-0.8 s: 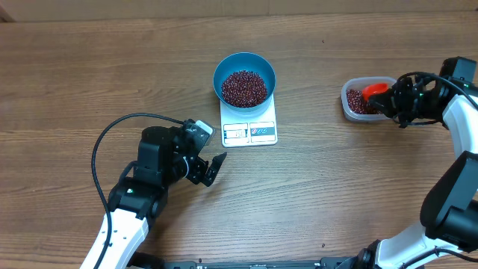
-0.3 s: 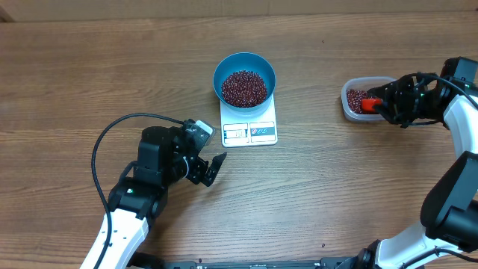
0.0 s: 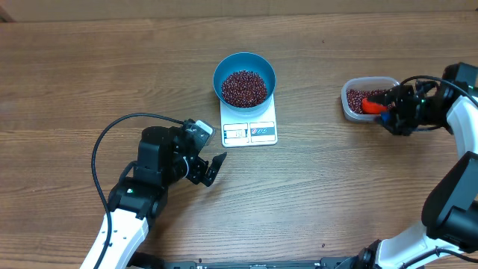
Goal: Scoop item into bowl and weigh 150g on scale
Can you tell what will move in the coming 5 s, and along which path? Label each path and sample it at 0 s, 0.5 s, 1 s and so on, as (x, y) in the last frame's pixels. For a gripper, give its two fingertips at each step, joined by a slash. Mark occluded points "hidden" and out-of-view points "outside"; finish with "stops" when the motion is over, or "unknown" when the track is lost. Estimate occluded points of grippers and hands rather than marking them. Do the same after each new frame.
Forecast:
robot's right gripper: (368, 102)/(375, 118) (388, 111)/(401, 132) (417, 102)/(440, 124) (395, 124)/(434, 145) (395, 119)/(433, 141) (371, 100)/(417, 106) (357, 142)/(402, 140) (341, 153)/(382, 148) (336, 157)/(376, 151) (337, 153)/(378, 146) (337, 153)/(378, 146)

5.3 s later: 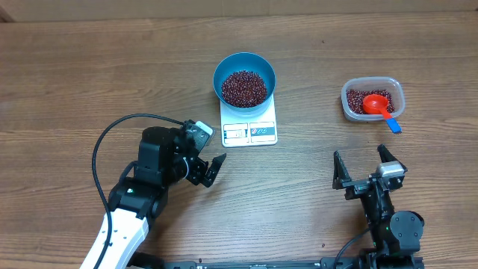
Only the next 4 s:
robot's left gripper: (194, 136)/(224, 157) (184, 134)/(216, 154) (142, 138)/(183, 149) (139, 155)/(178, 162) (134, 154)/(175, 160) stops

